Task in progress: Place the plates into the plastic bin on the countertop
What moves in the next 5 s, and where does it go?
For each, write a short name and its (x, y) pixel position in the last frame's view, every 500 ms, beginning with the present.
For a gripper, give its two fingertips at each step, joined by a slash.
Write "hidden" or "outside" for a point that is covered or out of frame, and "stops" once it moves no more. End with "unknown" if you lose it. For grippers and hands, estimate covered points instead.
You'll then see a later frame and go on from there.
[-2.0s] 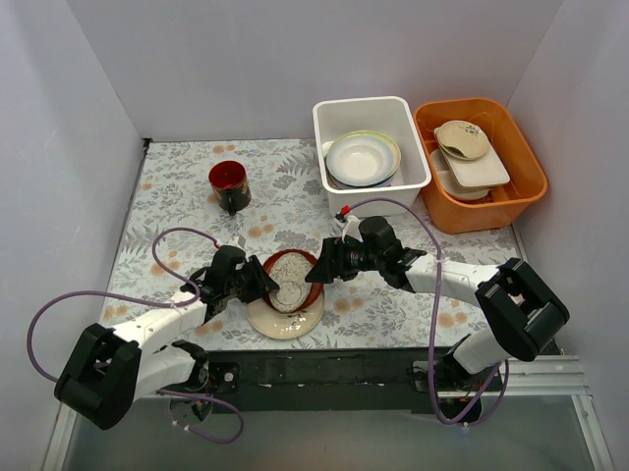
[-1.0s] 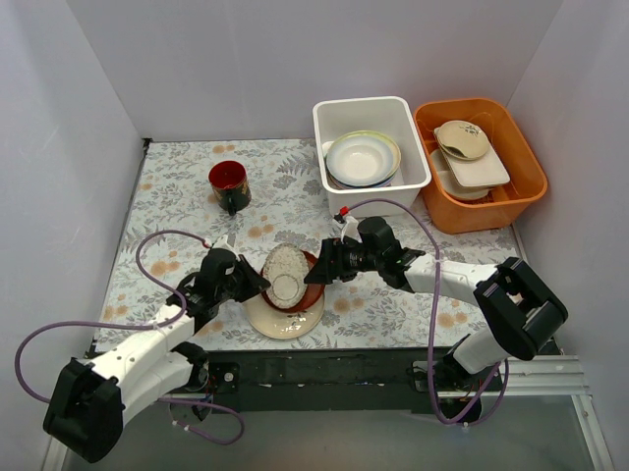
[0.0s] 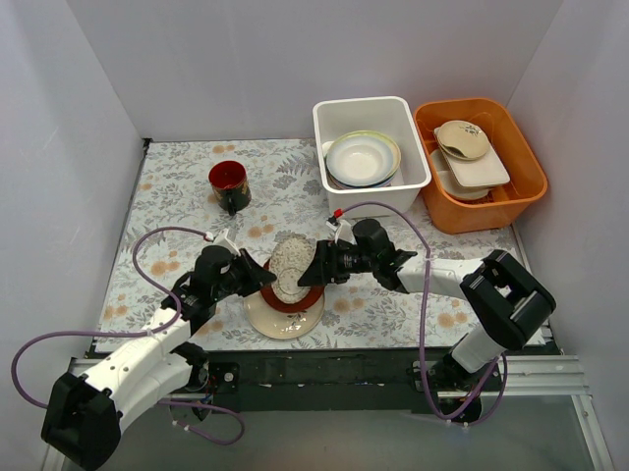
speckled beige plate: (292, 270) (299, 269) (299, 271) (299, 274) (301, 272) (304, 261) (312, 234) (327, 208) (340, 183) (351, 165) (356, 155)
robot's left gripper: (273, 276)/(275, 275) (281, 276)/(282, 275) (279, 277)/(284, 275) (273, 274)/(295, 267) stops
robot's right gripper: (298, 282)/(311, 280) (303, 279)/(304, 279) (302, 281)/(303, 281) (302, 284)/(304, 284) (304, 285)/(305, 285) (307, 271)/(309, 271) (316, 247)/(317, 247) (329, 218)/(331, 218) (341, 196)/(343, 196) (351, 179)/(352, 180) (357, 167)/(359, 168)

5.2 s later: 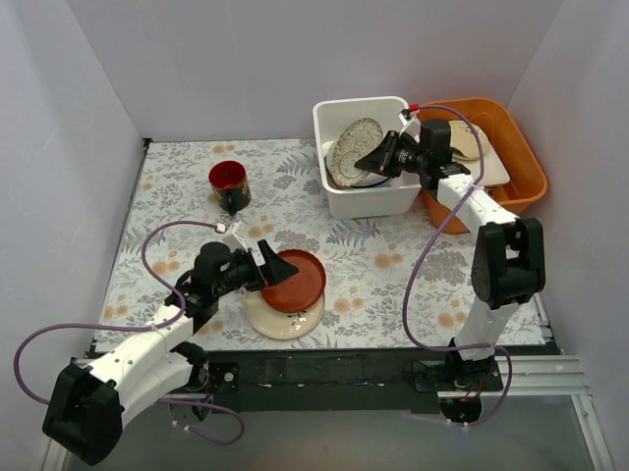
speckled beige plate: (357, 152) (360, 147) (361, 148) (362, 150) (366, 154) stops
robot's left gripper: (276, 274)/(298, 268) (276, 276)/(298, 270) (276, 277)/(298, 271) (276, 277)/(298, 271) (276, 277)/(298, 271) (276, 277)/(298, 271) (276, 277)/(298, 271) (276, 277)/(298, 271) (276, 277)/(298, 271) (273, 280)/(296, 273) (267, 285)/(291, 275)
robot's right gripper: (357, 164)/(359, 165) (360, 158)/(362, 158) (362, 159)/(363, 160) (364, 162)/(366, 163) (366, 163)/(368, 164) (367, 164)/(376, 168) (373, 160)/(388, 165) (383, 156)/(400, 161) (381, 152)/(398, 156) (369, 174)/(385, 176) (358, 200)/(373, 201)

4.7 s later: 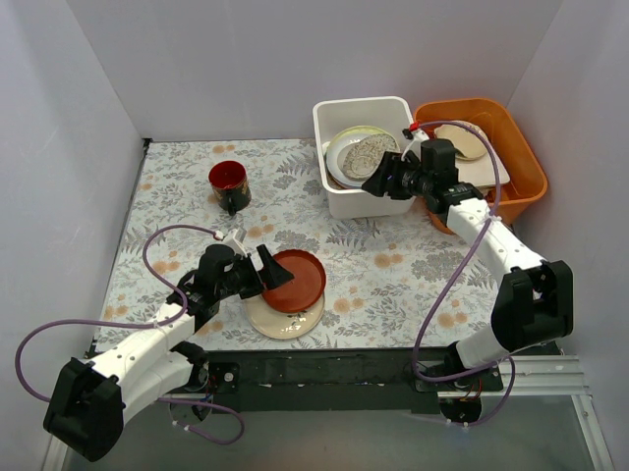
red plate: (294, 281) (294, 281) (294, 281) (294, 281) (294, 281) (293, 283) (293, 284) (296, 283) (301, 279) (310, 265) (318, 254)
robot's left gripper: (269, 284)/(293, 275) (266, 286)/(291, 276) (266, 288)/(291, 278) (267, 287)/(292, 277) (267, 287)/(292, 277) (267, 288)/(292, 278) (267, 288)/(292, 278) (267, 288)/(292, 278) (267, 287)/(292, 277) (266, 282)/(291, 273) (248, 286)/(276, 274)
robot's right gripper: (363, 186)/(378, 187) (350, 218)/(364, 218) (327, 245)/(342, 242) (319, 259)/(334, 256) (314, 268)/(326, 266) (317, 272)/(319, 271) (317, 273)/(317, 273) (319, 272)/(319, 272) (326, 265)/(326, 265) (336, 253)/(336, 253) (345, 242)/(345, 242)

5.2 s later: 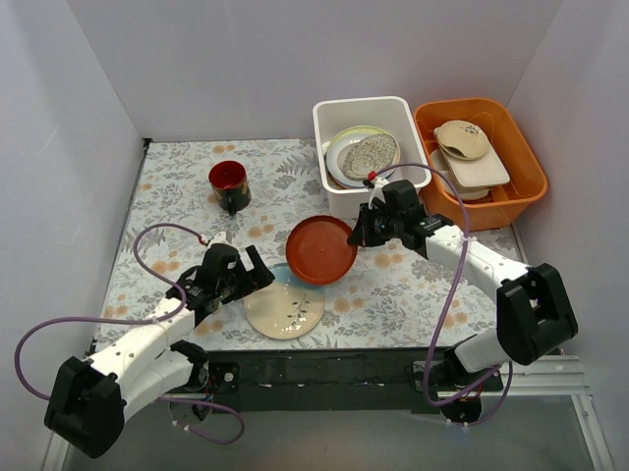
red plate: (321, 250) (329, 237) (337, 193) (347, 164) (356, 155) (361, 152) (367, 149) (369, 150) (364, 162) stops
robot's right gripper: (349, 240)/(349, 240) (358, 228)/(358, 228) (367, 187)/(367, 187) (378, 158)/(378, 158) (388, 153)/(388, 153) (397, 147)/(397, 147) (398, 148)/(398, 148) (400, 149)/(400, 149) (397, 150)/(406, 153) (395, 141)/(417, 145) (365, 157)/(386, 156)

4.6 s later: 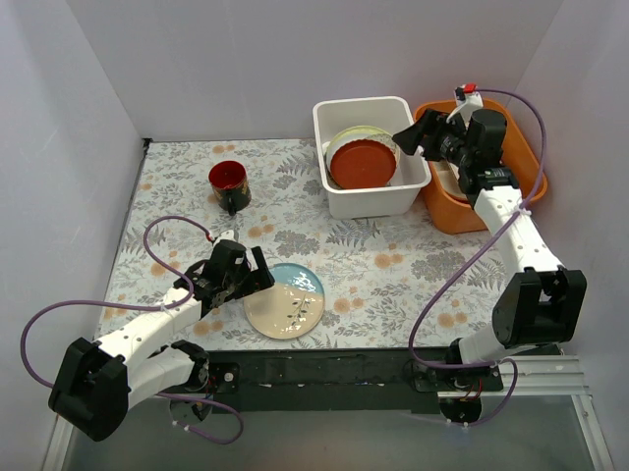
cream and blue plate: (284, 301) (284, 301) (284, 301) (284, 301) (291, 301) (300, 301) (303, 305) (303, 312) (301, 321) stops
robot's left gripper: (241, 289)/(272, 279) (237, 291)/(268, 277) (236, 296)/(267, 283) (243, 293)/(274, 280) (251, 293)/(281, 282) (263, 290)/(293, 279) (268, 286)/(298, 277) stops
robot's right gripper: (394, 137)/(416, 140) (357, 170)/(378, 168) (345, 239)/(365, 236) (338, 270)/(355, 268) (329, 271)/(342, 269) (324, 280)/(335, 278) (323, 281)/(332, 281) (326, 290)/(329, 291) (328, 298)/(329, 298) stops

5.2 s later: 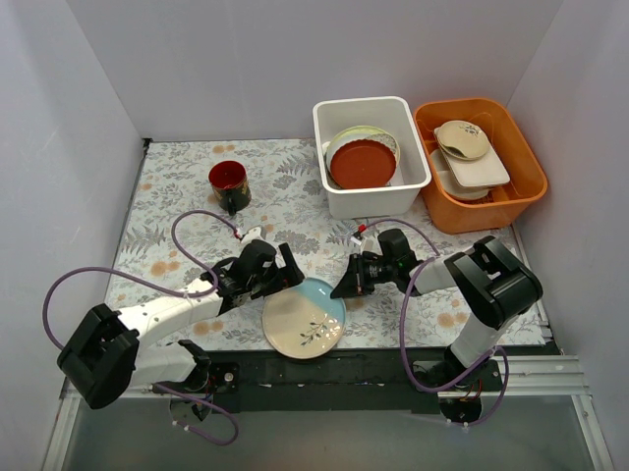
cream and blue plate: (304, 318) (317, 295) (330, 279) (343, 261) (351, 238) (355, 213) (367, 178) (375, 157) (378, 149) (374, 148) (369, 155)
robot's left gripper: (272, 285)/(302, 275) (265, 282)/(296, 270) (264, 279)/(294, 267) (263, 276)/(293, 264) (264, 277)/(293, 265) (265, 281)/(294, 269) stops
robot's right gripper: (331, 294)/(332, 294) (345, 275)/(345, 275) (362, 262)/(362, 262) (373, 243)/(373, 243) (386, 226)/(386, 226) (390, 203)/(390, 203) (403, 171)/(403, 171) (412, 156)/(412, 157) (414, 148)/(415, 148) (411, 143)/(411, 143) (402, 154)/(402, 154)

